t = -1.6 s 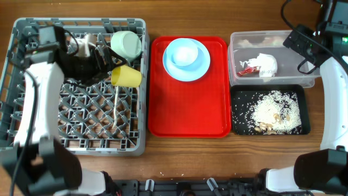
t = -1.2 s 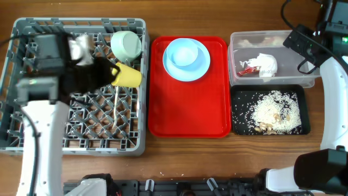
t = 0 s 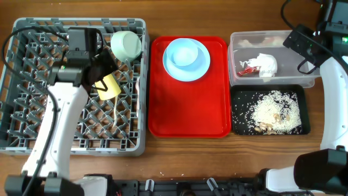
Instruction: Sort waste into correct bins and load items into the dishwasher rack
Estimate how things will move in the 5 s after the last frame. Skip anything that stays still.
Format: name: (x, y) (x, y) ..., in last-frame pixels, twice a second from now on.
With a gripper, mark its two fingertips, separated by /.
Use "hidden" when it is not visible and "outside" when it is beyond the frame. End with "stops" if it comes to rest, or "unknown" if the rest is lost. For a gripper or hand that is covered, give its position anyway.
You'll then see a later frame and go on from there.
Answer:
light blue bowl: (182, 53) (182, 53) (182, 53) (182, 53) (162, 69) (123, 122) (146, 118) (131, 119) (125, 121) (122, 122) (120, 124)
left gripper: (107, 89)/(111, 81) (98, 81)/(106, 90) (118, 71)/(125, 87) (182, 59)/(180, 64) (178, 69)/(174, 73) (136, 123)/(131, 128) (152, 111)/(147, 115) (133, 108)/(130, 114) (121, 100)/(114, 113) (134, 85)/(130, 100) (168, 57)/(169, 74)

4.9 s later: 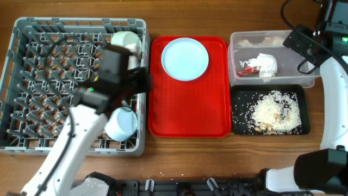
light blue plate: (185, 59) (185, 59) (185, 59) (184, 58) (154, 62) (105, 67) (94, 70) (92, 72) stops
left gripper: (149, 72)/(150, 89) (200, 49)/(191, 74) (208, 56)/(195, 86) (205, 60)/(198, 90) (169, 58)/(164, 80) (109, 54)/(105, 61) (103, 60)/(97, 72) (111, 68)/(102, 90) (120, 77)/(107, 108) stops
right gripper: (286, 44)/(306, 59) (286, 44)/(306, 59) (286, 44)/(306, 59) (286, 44)/(306, 59) (286, 44)/(306, 59) (286, 44)/(306, 59) (286, 44)/(306, 59) (286, 44)/(306, 59) (286, 44)/(306, 59) (286, 43)/(306, 59) (307, 59)/(323, 70)

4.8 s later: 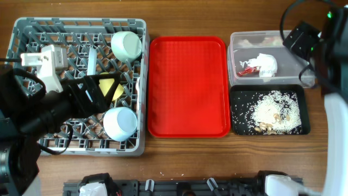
left gripper: (120, 75)/(107, 107) (120, 75)/(107, 107) (120, 75)/(107, 107) (120, 75)/(107, 107) (120, 75)/(107, 107) (82, 107)/(107, 120) (71, 111)/(112, 122) (75, 105)/(113, 115) (78, 106)/(111, 107) (81, 107)/(108, 101) (81, 107)/(108, 101)
right gripper: (286, 43)/(306, 59) (338, 83)/(347, 86) (273, 93)/(301, 91) (263, 96)/(294, 95) (253, 99)/(287, 99) stops

